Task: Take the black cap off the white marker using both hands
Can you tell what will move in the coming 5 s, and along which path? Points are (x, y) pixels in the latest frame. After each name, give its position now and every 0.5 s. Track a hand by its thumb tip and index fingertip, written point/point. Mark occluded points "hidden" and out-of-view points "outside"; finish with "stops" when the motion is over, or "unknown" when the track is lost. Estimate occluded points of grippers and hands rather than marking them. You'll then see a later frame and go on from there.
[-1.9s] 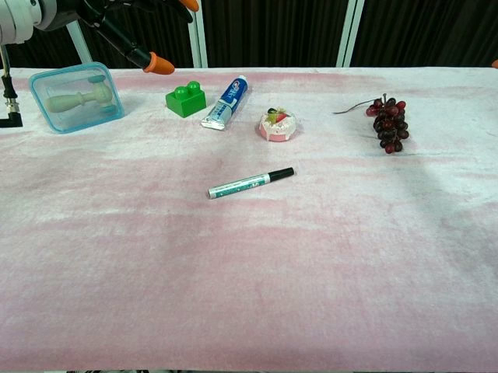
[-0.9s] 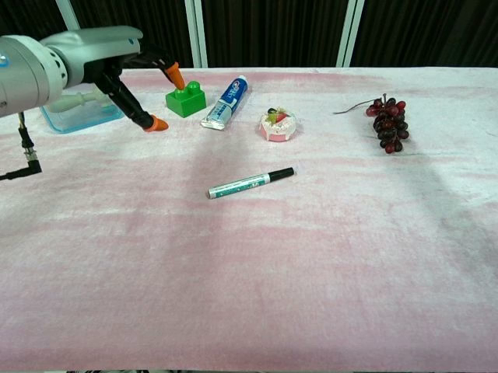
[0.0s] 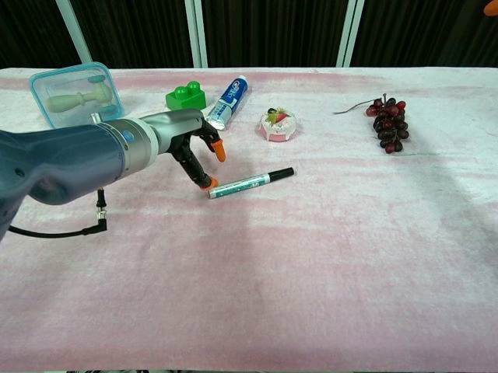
white and green marker: (242, 185) (242, 185) (242, 185) (243, 184) (244, 183) (246, 182) (245, 182) (245, 182) (244, 181) (241, 168) (244, 126)
black marker cap: (281, 174) (281, 174) (281, 174) (282, 174) (285, 175) (286, 175) (287, 178) (287, 179) (287, 183) (284, 168) (289, 119)
left robot hand: (217, 183)/(223, 160) (223, 190)/(228, 168) (228, 196)/(232, 175) (230, 193)/(233, 178) (235, 191)/(237, 177) (240, 189)/(241, 175) (241, 189)/(243, 177) (241, 190)/(242, 178) (240, 189)/(241, 176) (236, 176)/(237, 163) (237, 134)/(238, 122)
right robot hand: (485, 12)/(496, 0) (489, 15)/(496, 0) (495, 16)/(496, 0) outside outside outside outside outside outside outside (441, 101)/(422, 31)

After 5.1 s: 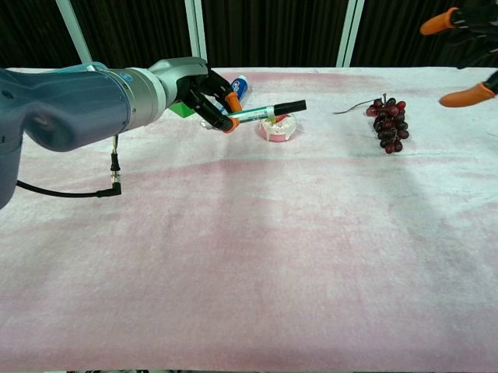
white and green marker: (244, 117) (245, 119) (253, 121) (256, 128) (257, 134) (261, 138) (264, 138) (265, 141) stops
black marker cap: (290, 107) (291, 118) (299, 117) (301, 124) (301, 132) (307, 135) (309, 134) (310, 138) (314, 141) stops
left robot hand: (237, 124)/(239, 113) (239, 125)/(240, 114) (247, 128)/(248, 116) (250, 134)/(251, 123) (251, 141)/(252, 130) (256, 144)/(257, 133) (259, 145)/(259, 134) (260, 147)/(261, 136) stops
right robot hand: (441, 101)/(422, 31) (387, 95)/(370, 43) (356, 122)/(346, 78) (335, 136)/(330, 100) (321, 147)/(318, 117) (310, 143)/(310, 124) (308, 142)/(310, 128) (306, 143)/(308, 131) (309, 145)/(312, 135) (309, 148)/(313, 140) (313, 145)/(319, 140)

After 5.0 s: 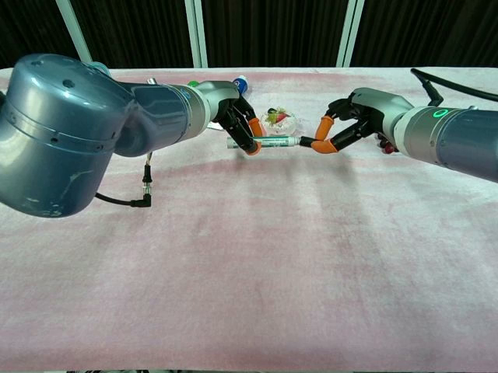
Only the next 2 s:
white and green marker: (265, 142) (259, 140) (242, 165) (235, 175) (235, 175)
black marker cap: (314, 144) (336, 169) (339, 170) stops
left robot hand: (259, 148)/(260, 138) (251, 146)/(251, 134) (231, 158)/(233, 117) (177, 133)/(194, 67) outside
right robot hand: (313, 145)/(319, 140) (325, 141)/(331, 138) (374, 125)/(377, 80) outside outside

